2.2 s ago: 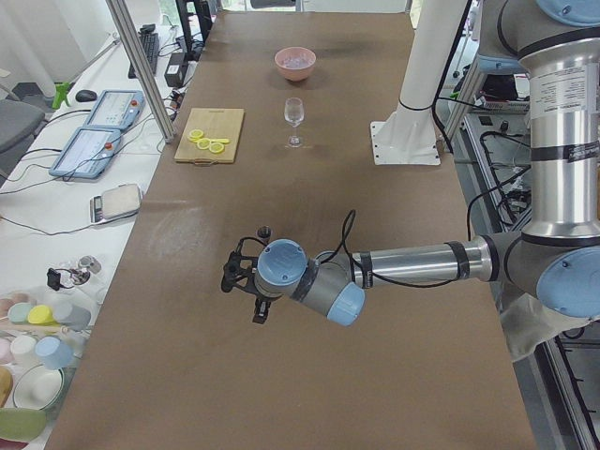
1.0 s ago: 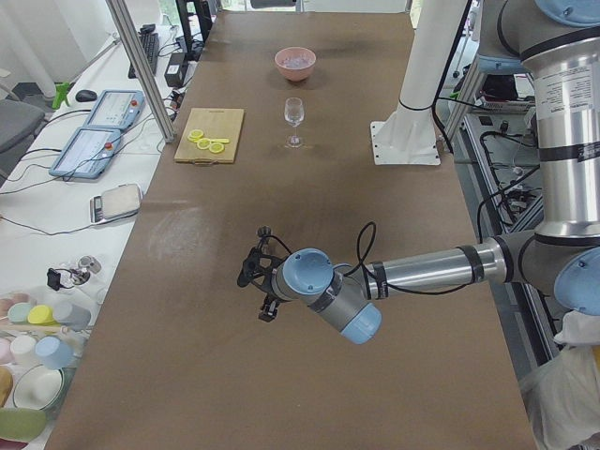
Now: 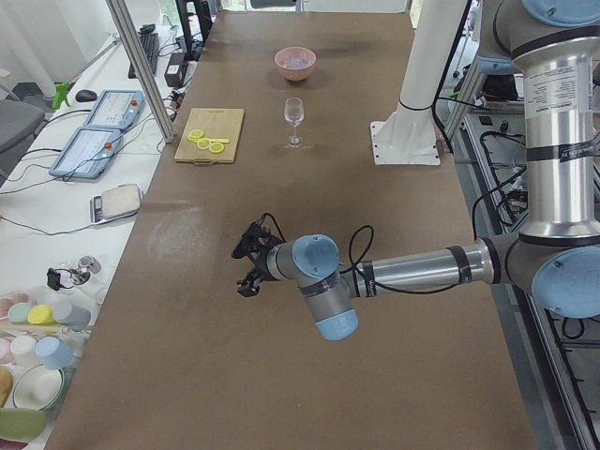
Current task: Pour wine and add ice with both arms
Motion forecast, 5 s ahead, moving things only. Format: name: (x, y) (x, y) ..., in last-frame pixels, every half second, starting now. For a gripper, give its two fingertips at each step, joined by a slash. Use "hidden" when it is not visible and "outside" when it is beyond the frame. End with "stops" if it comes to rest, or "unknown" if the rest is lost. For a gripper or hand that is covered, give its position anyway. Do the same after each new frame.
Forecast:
robot's left gripper: (240, 283)/(257, 256) (243, 277)/(263, 253) (242, 262)/(264, 242) (246, 278)/(264, 255) (270, 274)/(284, 249) (274, 271)/(288, 247) (276, 264)/(291, 243) (267, 258)/(282, 238) (260, 257)/(274, 238) (265, 249)/(279, 230) (261, 246)/(275, 227)

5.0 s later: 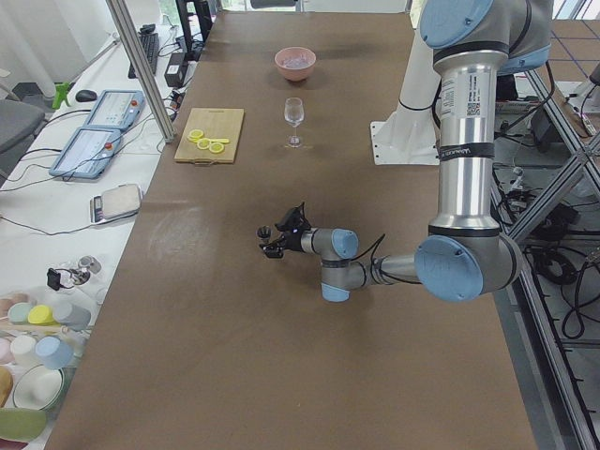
steel jigger: (265, 241) (265, 241) (266, 240) (267, 240) (267, 238) (268, 231) (272, 215) (277, 199) (282, 181) (286, 160) (291, 139)
robot's left gripper: (261, 246)/(275, 227) (259, 249)/(273, 230) (258, 248)/(272, 230) (259, 246)/(269, 232) (261, 241)/(266, 235) (263, 234)/(266, 229) (271, 213)/(275, 209) (271, 203)/(276, 200) (280, 187)/(284, 183) (283, 157)/(288, 154) (288, 135)/(293, 134)

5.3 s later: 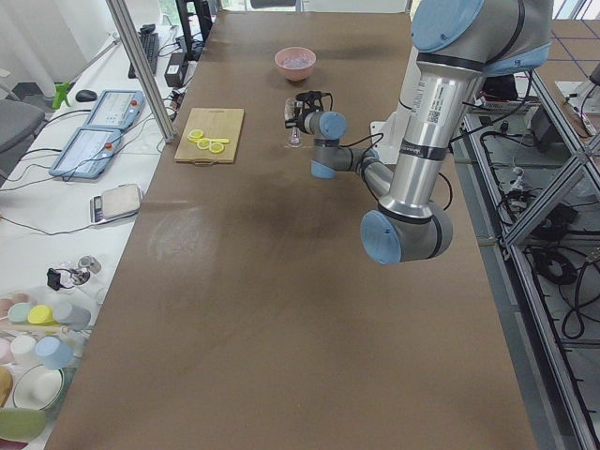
steel jigger: (294, 126) (290, 110) (286, 98) (282, 96) (278, 95) (275, 97) (273, 98) (270, 99) (269, 99) (269, 98) (275, 96)
robot's left gripper: (290, 121)/(295, 121) (283, 104)/(287, 105) (281, 100)/(285, 102) (276, 95)/(280, 98) (272, 98)/(276, 102) (269, 100)/(273, 103) (267, 100)/(271, 104) (265, 99)/(268, 103) (262, 98)/(265, 103) (263, 97)/(265, 101) (271, 95)/(273, 100)

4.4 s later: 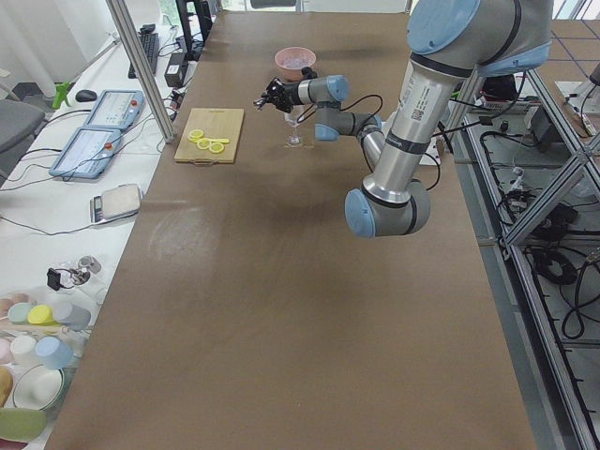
steel jigger: (268, 98) (274, 96) (276, 99) (275, 105) (273, 112) (272, 141) (270, 180) (258, 202) (245, 223) (236, 229) (228, 228)
robot's left gripper: (262, 97)/(265, 102) (270, 95)/(273, 100) (274, 88)/(276, 93) (275, 89)/(279, 92) (270, 109)/(274, 109) (260, 141)/(264, 138) (264, 184)/(267, 180) (260, 220)/(263, 215) (240, 233)/(242, 228) (225, 231)/(227, 226) (219, 231)/(221, 227)

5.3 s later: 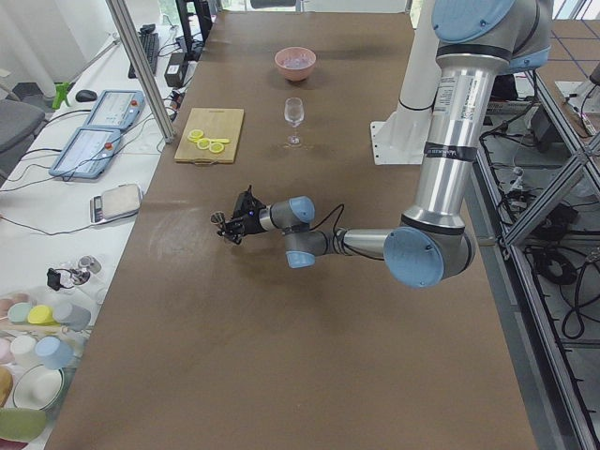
robot's left gripper: (218, 234)/(220, 229) (218, 235)/(220, 230) (219, 237)/(221, 232) (220, 237)/(222, 232) (220, 240)/(225, 229) (223, 245)/(231, 224) (245, 249)/(254, 227) (245, 249)/(252, 223) (241, 245)/(246, 216) (238, 244)/(240, 215) (226, 238)/(229, 210)
robot's right gripper: (301, 1)/outside (301, 1)/outside (301, 2)/outside (302, 2)/outside (302, 1)/outside (301, 1)/outside (298, 5)/outside (292, 17)/(289, 11) (293, 33)/(291, 26) (298, 52)/(295, 44) (296, 59)/(293, 50)

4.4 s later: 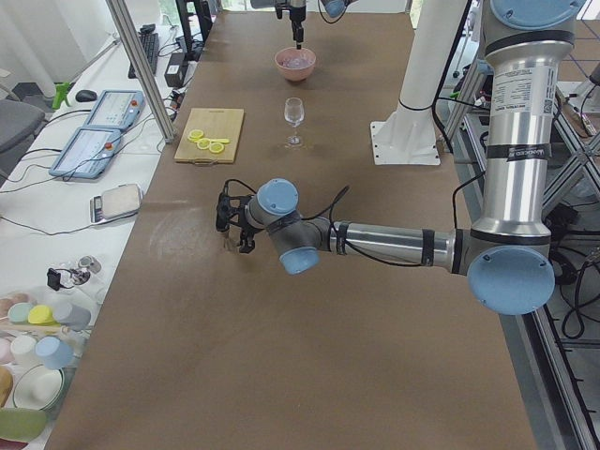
clear ice cube: (298, 64) (298, 64) (298, 64) (298, 63) (295, 61) (293, 58) (291, 61) (290, 80) (290, 99) (291, 106) (293, 114)
robot's left gripper: (239, 245)/(241, 216) (227, 238)/(230, 210) (214, 240)/(225, 213) (210, 239)/(223, 212) (209, 237)/(222, 210) (209, 237)/(222, 210) (210, 245)/(224, 218) (213, 258)/(226, 229) stops
robot's right gripper: (298, 51)/(294, 43) (296, 59)/(293, 50) (297, 63)/(293, 54) (297, 66)/(294, 58) (297, 65)/(296, 62) (293, 57)/(292, 54) (289, 63)/(288, 61) (289, 85)/(289, 82) (286, 100)/(287, 97) (288, 103)/(289, 98) (280, 87)/(283, 78)

